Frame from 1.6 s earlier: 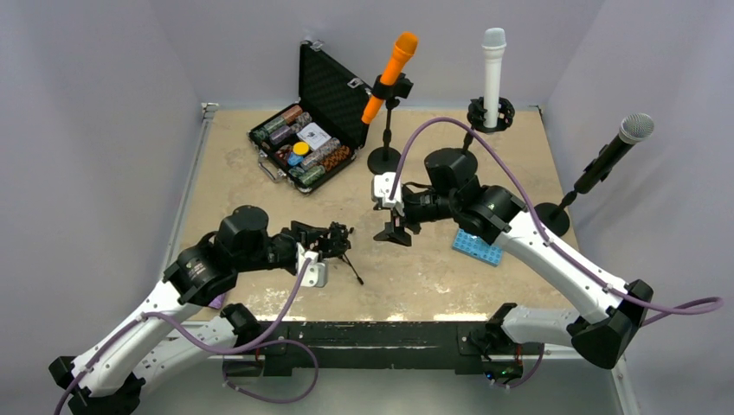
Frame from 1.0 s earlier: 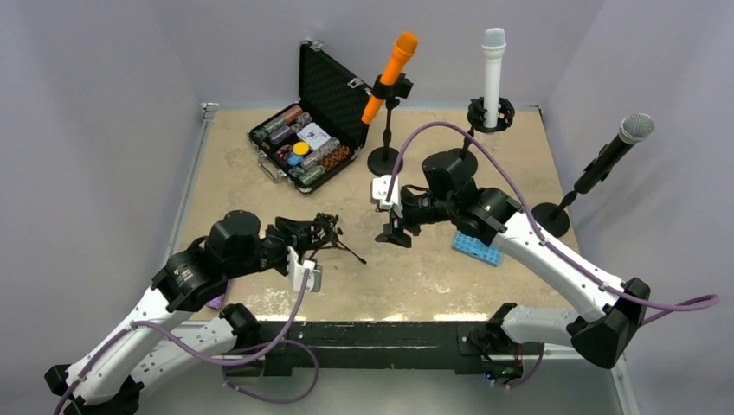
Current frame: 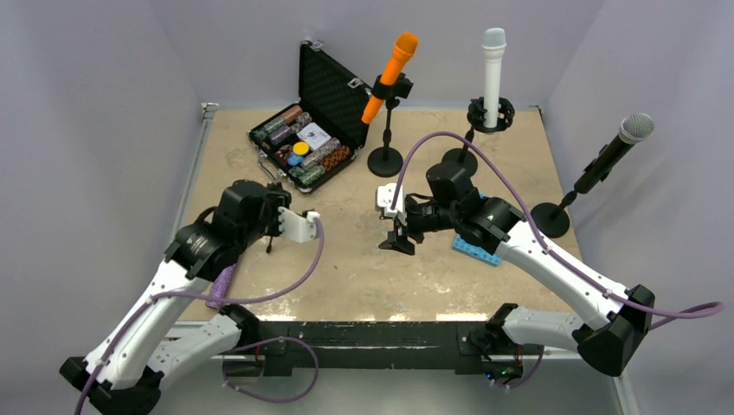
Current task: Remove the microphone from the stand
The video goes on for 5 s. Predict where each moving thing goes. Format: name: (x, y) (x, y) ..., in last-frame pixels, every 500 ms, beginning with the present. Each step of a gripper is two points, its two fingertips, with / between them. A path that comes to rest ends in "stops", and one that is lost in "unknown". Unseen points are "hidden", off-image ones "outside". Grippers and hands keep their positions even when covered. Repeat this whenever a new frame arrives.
small black tripod microphone stand: (270, 211) (258, 204) (248, 197) stops
robot's left gripper: (264, 189)/(265, 207) (252, 177)/(254, 195) (244, 174)/(247, 191) (241, 170)/(248, 195) (210, 143)/(236, 176) (148, 213)/(182, 235) (152, 258)/(179, 265) (148, 262)/(170, 267) (147, 261)/(168, 266) (150, 265)/(164, 269) (172, 276)/(187, 278)
robot's right gripper: (380, 245)/(380, 218) (380, 244)/(380, 217) (379, 244)/(380, 217) (379, 244)/(380, 217) (376, 238)/(378, 211) (371, 215)/(375, 189) (370, 211)/(376, 184) stops

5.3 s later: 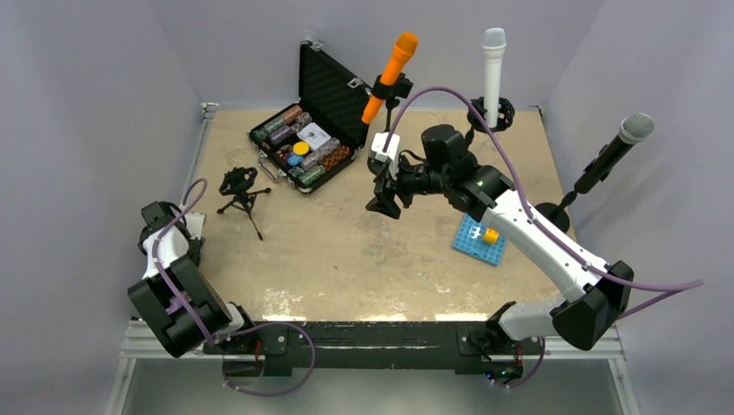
orange microphone: (389, 78) (389, 78) (389, 78) (389, 78) (389, 78) (389, 78) (389, 78) (389, 78) (388, 78) (388, 79) (385, 94)
black round-base microphone stand with clip: (388, 130) (388, 130) (388, 130) (388, 130) (388, 130) (388, 130) (388, 130) (388, 130) (388, 130) (388, 130) (380, 150)
robot's left gripper: (177, 277)/(191, 278) (185, 267)/(199, 268) (190, 263)/(214, 263) (188, 259)/(215, 258) (178, 258)/(208, 258) (167, 249)/(200, 250) (116, 140)/(179, 155) (212, 99)/(248, 129) (273, 107)/(296, 142) (294, 110)/(313, 144) (315, 110)/(331, 143)
robot's right gripper: (367, 206)/(374, 181) (367, 206)/(374, 181) (367, 206)/(374, 181) (368, 206)/(374, 180) (363, 192)/(370, 167) (369, 170)/(378, 143) (400, 55)/(431, 31) (380, 57)/(412, 45) (392, 42)/(424, 34) (382, 55)/(405, 50) (383, 69)/(398, 67)

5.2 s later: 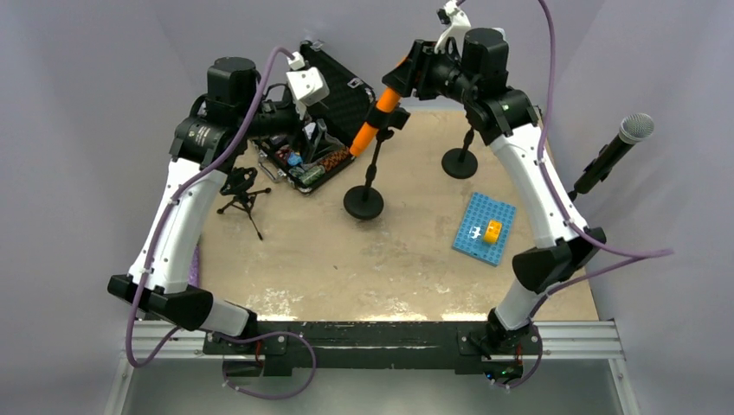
orange microphone: (383, 107) (381, 144) (379, 150) (378, 155) (376, 159) (378, 157) (378, 157) (377, 151) (375, 150) (374, 144) (366, 109)
black round-base microphone stand with clip: (373, 169) (374, 205) (372, 204) (371, 204) (369, 203) (370, 204) (370, 205) (370, 199) stops
robot's left gripper: (329, 110)/(344, 144) (373, 133)/(382, 159) (384, 142)/(390, 158) (382, 157)/(382, 175) (379, 163)/(375, 181) (380, 160)/(378, 178) (381, 160)/(379, 177) (398, 139)/(398, 158) (397, 142)/(397, 155) (397, 141)/(397, 154) (395, 134)/(396, 147)
robot's right gripper: (384, 78)/(400, 78) (380, 116)/(396, 115) (381, 116)/(400, 111) (410, 185)/(420, 152) (398, 184)/(401, 151) (385, 190)/(384, 159) (383, 183)/(383, 164) (382, 177)/(384, 158) (380, 177)/(382, 159) (378, 182)/(380, 155) (377, 174)/(377, 164)

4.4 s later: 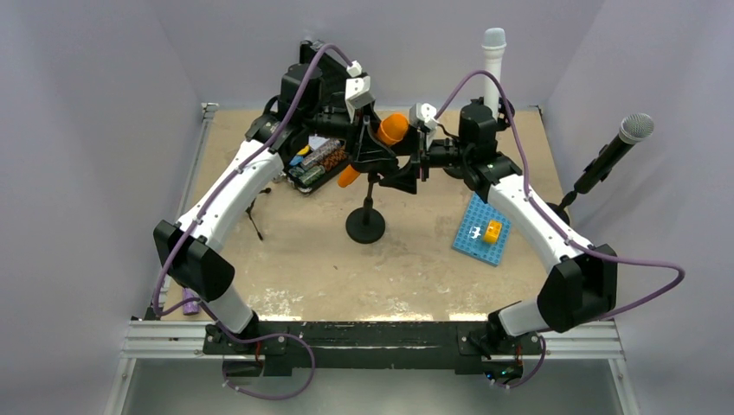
orange microphone: (375, 149) (367, 113) (358, 78) (292, 40) (176, 44) hidden hidden (169, 260) (172, 264) hidden (186, 269)
purple glitter microphone: (190, 271) (190, 271) (190, 271) (190, 271) (190, 271) (190, 271) (190, 271) (190, 271) (192, 270) (202, 268) (214, 267)
robot's left gripper: (396, 141)/(397, 154) (395, 135)/(396, 148) (383, 83)/(385, 99) (303, 26)/(317, 49) (155, 32)/(178, 45) (149, 177)/(166, 180) (163, 219)/(179, 221) (157, 239)/(173, 239) (161, 254)/(177, 253) (172, 257)/(187, 256) (178, 257)/(192, 255)
robot's right gripper: (378, 182)/(380, 155) (377, 174)/(377, 164) (379, 174)/(381, 160) (379, 178)/(384, 151) (382, 171)/(387, 139) stops

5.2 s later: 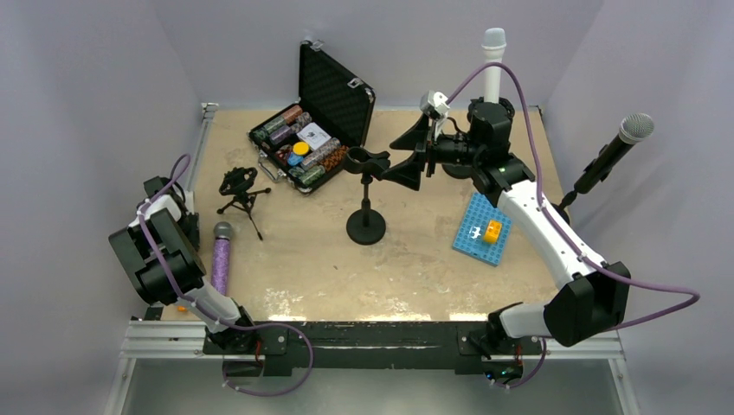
black round-base microphone stand with clip: (367, 197) (367, 197) (367, 197) (367, 197) (367, 197) (367, 197) (367, 197) (367, 197) (375, 209) (390, 226) (393, 235)
robot's left gripper: (178, 257)/(193, 255) (185, 258)/(207, 256) (177, 256)/(203, 253) (167, 248)/(196, 245) (153, 219)/(187, 215) (170, 154)/(206, 161) (217, 146)/(246, 164) (227, 125)/(252, 142) (271, 131)/(287, 156) (359, 211)/(358, 236) (399, 223)/(395, 244)
robot's right gripper: (382, 174)/(390, 146) (380, 174)/(388, 147) (380, 174)/(388, 148) (382, 171)/(388, 137) (356, 184)/(355, 147) (348, 174)/(350, 147) (356, 179)/(359, 144) (343, 182)/(348, 148) (357, 181)/(361, 165) (405, 212)/(410, 195) (415, 232)/(417, 213)

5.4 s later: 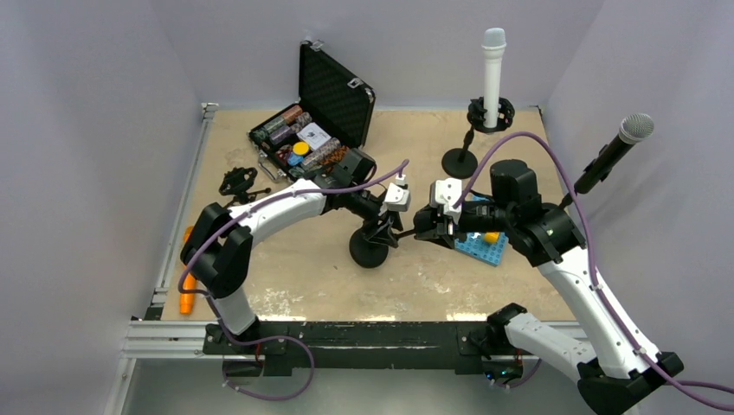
black round-base microphone stand with clip: (393, 236) (390, 232) (390, 233) (391, 242) (387, 239) (380, 227) (391, 240) (391, 241) (394, 235) (408, 225) (404, 241)
robot's left gripper: (402, 230)/(398, 245) (393, 230)/(393, 238) (382, 221)/(386, 244) (395, 235)/(391, 253) (388, 239)/(387, 247) (377, 218)/(382, 236) (382, 226)/(379, 249) (392, 244)/(390, 252) (385, 235)/(388, 244) (375, 220)/(382, 252) (351, 201)/(362, 234)
robot's right gripper: (415, 234)/(417, 214) (408, 211)/(416, 198) (411, 202)/(419, 192) (418, 231)/(419, 213) (416, 221)/(421, 207) (415, 205)/(424, 202) (425, 229)/(428, 213) (421, 237)/(423, 218) (416, 205)/(425, 202) (426, 193)/(436, 185) (406, 218)/(413, 202)

